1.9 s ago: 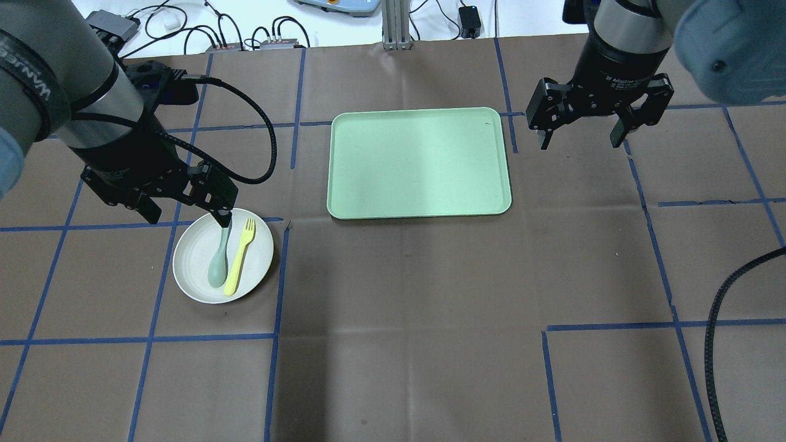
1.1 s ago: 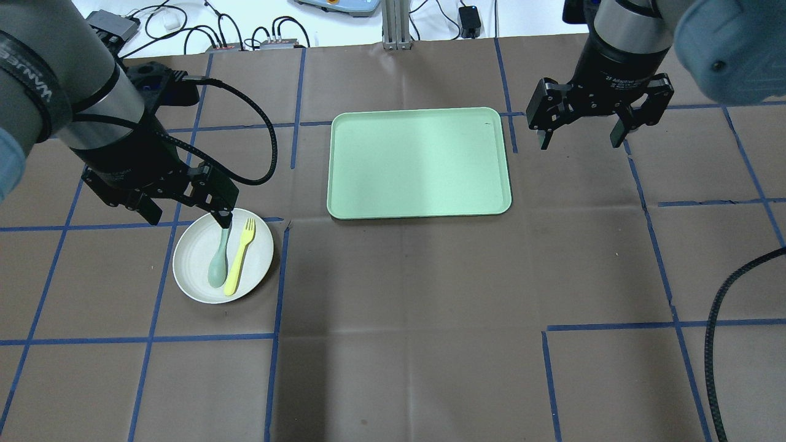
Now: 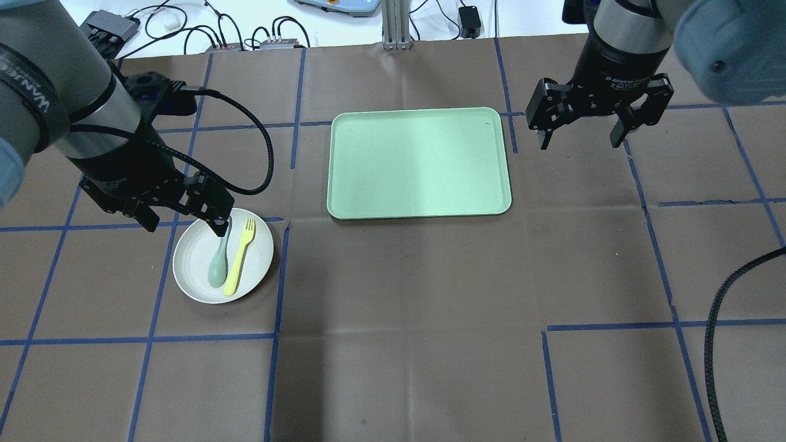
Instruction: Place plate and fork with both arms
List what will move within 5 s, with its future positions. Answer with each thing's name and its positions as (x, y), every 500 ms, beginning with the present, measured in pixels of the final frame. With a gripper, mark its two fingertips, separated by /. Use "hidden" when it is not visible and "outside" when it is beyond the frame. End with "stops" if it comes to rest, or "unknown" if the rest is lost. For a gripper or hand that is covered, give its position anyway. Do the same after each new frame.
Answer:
white round plate: (222, 255) (222, 255) (222, 255) (222, 255) (222, 255) (222, 255) (222, 255) (223, 254) (229, 243) (256, 213) (301, 173)
yellow plastic fork: (239, 257) (239, 257) (239, 257) (239, 257) (239, 257) (239, 257) (239, 257) (240, 255) (246, 243) (274, 214) (319, 174)
pale green spoon: (220, 253) (220, 253) (220, 253) (220, 253) (220, 253) (220, 253) (220, 253) (221, 251) (227, 242) (253, 212) (298, 172)
robot's left gripper: (150, 231)/(211, 235) (116, 248)/(169, 250) (116, 251)/(162, 250) (141, 246)/(179, 241) (153, 253)/(186, 247) (160, 252)/(190, 248) (173, 253)/(185, 251) (178, 252)/(183, 252) (180, 243)/(181, 243) (198, 219)/(200, 219) (253, 170)/(254, 170)

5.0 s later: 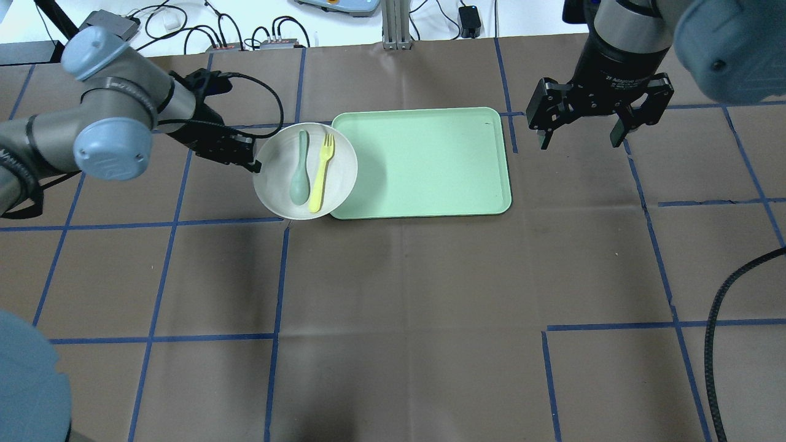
white round plate: (305, 171) (356, 148) (395, 142) (403, 147) (410, 151) (414, 153) stops
yellow plastic fork: (322, 172) (371, 152) (407, 144) (416, 149) (422, 152) (427, 155) stops
pale green spoon: (301, 169) (351, 150) (389, 143) (397, 147) (404, 151) (408, 154) stops
robot's left gripper: (256, 168)/(258, 168) (321, 139)/(322, 139) (352, 140)/(353, 140) (359, 145)/(361, 145) (367, 149)/(369, 148) (361, 148)/(376, 146) (314, 132)/(356, 129) (254, 146)/(310, 146) (198, 200)/(262, 201) (161, 250)/(227, 244) (143, 218)/(210, 214)
robot's right gripper: (546, 143)/(611, 141) (546, 143)/(611, 141) (546, 143)/(611, 141) (546, 143)/(611, 141) (546, 143)/(611, 141) (545, 143)/(611, 142) (544, 143)/(610, 142) (544, 144)/(609, 142) (541, 128)/(606, 126) (518, 109)/(580, 107) (471, 100)/(528, 99)

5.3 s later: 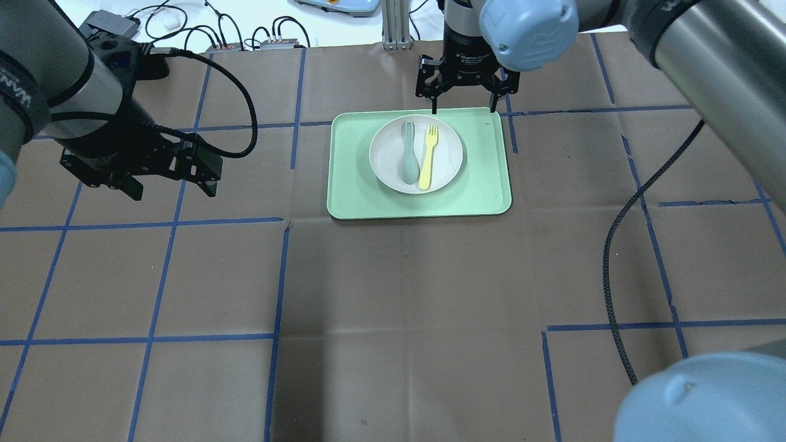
yellow plastic fork: (429, 156) (429, 156) (429, 156) (429, 156) (429, 156) (429, 156) (429, 156) (429, 157) (428, 155) (425, 150) (424, 135)
robot's left gripper: (144, 197)/(211, 193) (159, 177)/(225, 175) (161, 179)/(228, 179) (162, 182)/(228, 182) (164, 184)/(229, 183) stops
robot's right gripper: (441, 107)/(494, 106) (423, 125)/(470, 124) (423, 136)/(460, 136) (431, 142)/(446, 143) (427, 146)/(443, 147) (426, 150)/(442, 151) (424, 155)/(440, 156) (425, 157)/(439, 158) (429, 153)/(434, 154) (427, 146)/(431, 146) (425, 134)/(429, 135)

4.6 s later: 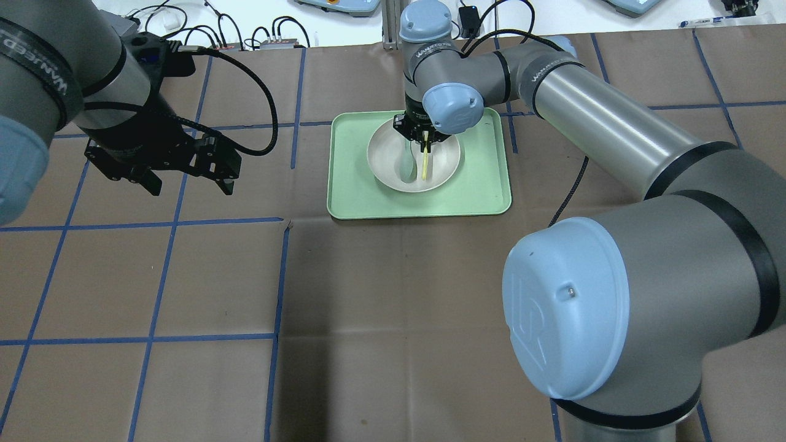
yellow plastic fork: (425, 149) (426, 133) (443, 132) (483, 140) (480, 150) (471, 153) stops
robot's right gripper: (427, 144)/(430, 144) (427, 132)/(431, 133) (456, 132)/(460, 132) (482, 140)/(486, 140) (481, 148)/(484, 148) (475, 149)/(479, 149) (471, 141)/(500, 140) (477, 125)/(522, 122) (519, 109)/(573, 104) (551, 140)/(614, 135) (558, 147)/(624, 142)

